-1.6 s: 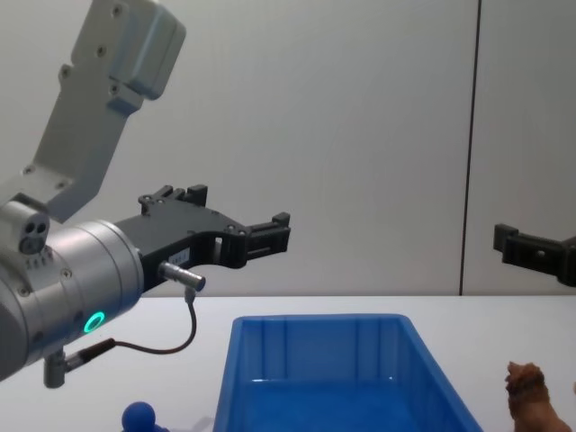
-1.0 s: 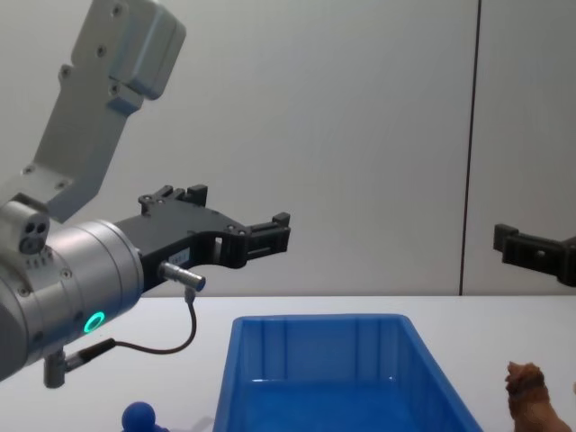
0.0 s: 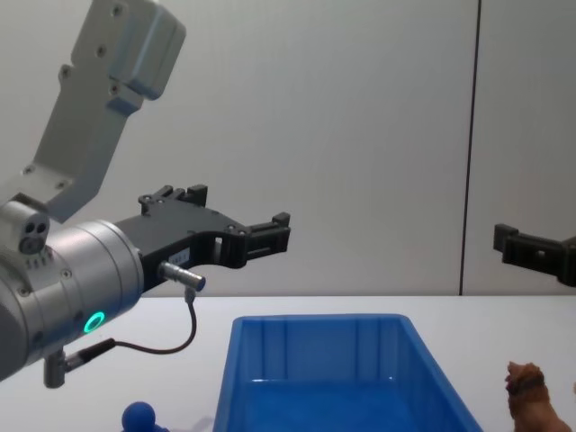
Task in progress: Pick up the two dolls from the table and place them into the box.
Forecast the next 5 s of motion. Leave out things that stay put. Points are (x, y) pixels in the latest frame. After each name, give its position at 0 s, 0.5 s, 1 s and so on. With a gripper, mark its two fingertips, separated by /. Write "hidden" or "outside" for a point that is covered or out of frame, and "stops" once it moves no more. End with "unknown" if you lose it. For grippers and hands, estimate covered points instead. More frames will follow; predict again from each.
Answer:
pink toy pig: (574, 389) (574, 389) (574, 389) (574, 389) (574, 389) (574, 389) (574, 389) (574, 389) (574, 381) (565, 335) (554, 290)
right gripper: (502, 237)/(574, 216) (512, 251)/(574, 231) (522, 266)/(574, 245) (542, 297)/(574, 275) (569, 340)/(574, 316) outside outside outside outside outside (547, 315)/(574, 302)

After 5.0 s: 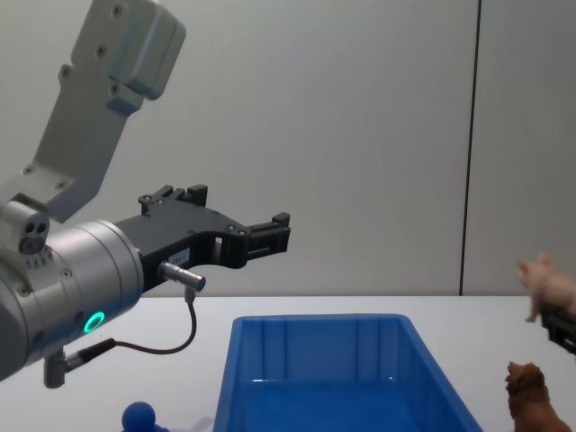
pink toy pig: (554, 290) (479, 334) (404, 377) (331, 412) (269, 410) stops
brown toy lion: (536, 410) (536, 410) (536, 410) (536, 410) (536, 410) (536, 410) (536, 410) (536, 410) (536, 402) (535, 382) (534, 361)
right gripper: (547, 315)/(574, 302) (494, 319)/(529, 301) (440, 323)/(483, 300) (398, 327)/(451, 299) (401, 329)/(472, 295) (462, 325)/(541, 295) (524, 356)/(574, 329) (534, 401)/(574, 374) (524, 422)/(573, 397) (525, 407)/(566, 387) (527, 391)/(559, 376)

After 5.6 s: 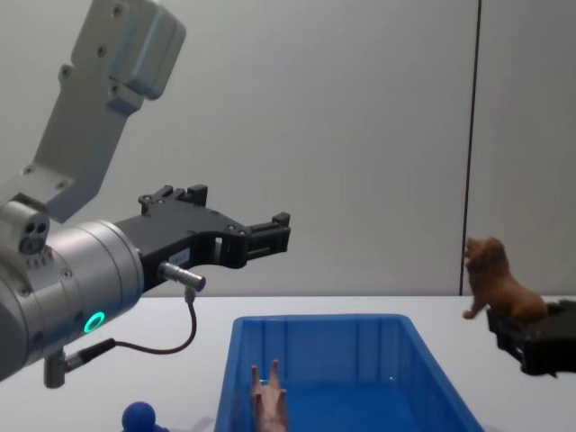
brown toy lion: (500, 285) (428, 291) (346, 401) (328, 416) stops
left gripper: (200, 194)/(283, 223) (200, 194)/(283, 223) (200, 194)/(283, 223) (195, 198)/(277, 227) (168, 218)/(252, 245) (142, 238)/(226, 263) (119, 262)/(204, 286) (110, 305)/(192, 326) (100, 347)/(181, 366) (94, 384)/(172, 400) (109, 403)/(163, 414)
right gripper: (495, 320)/(526, 306) (433, 302)/(466, 288) (392, 310)/(444, 290) (415, 314)/(490, 290) (456, 316)/(520, 294) (497, 319)/(551, 297) (530, 321)/(574, 301) stops

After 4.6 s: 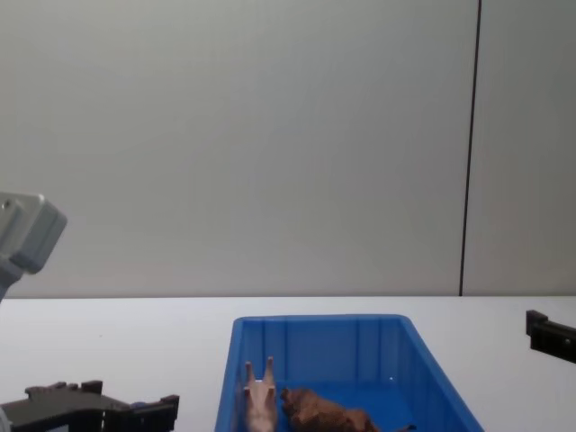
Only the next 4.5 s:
blue rubber duck: (142, 427) (142, 427) (149, 426) (181, 368) (212, 309) (260, 268) (313, 255) (323, 304) (312, 409) hidden
left gripper: (95, 390)/(172, 405) (112, 407)/(160, 417) (131, 411)/(159, 417) (162, 351)/(187, 356) (194, 291)/(215, 296) (241, 248)/(262, 252) (294, 235)/(316, 239) (311, 229)/(338, 235) (313, 224)/(358, 236) (303, 222)/(372, 239)

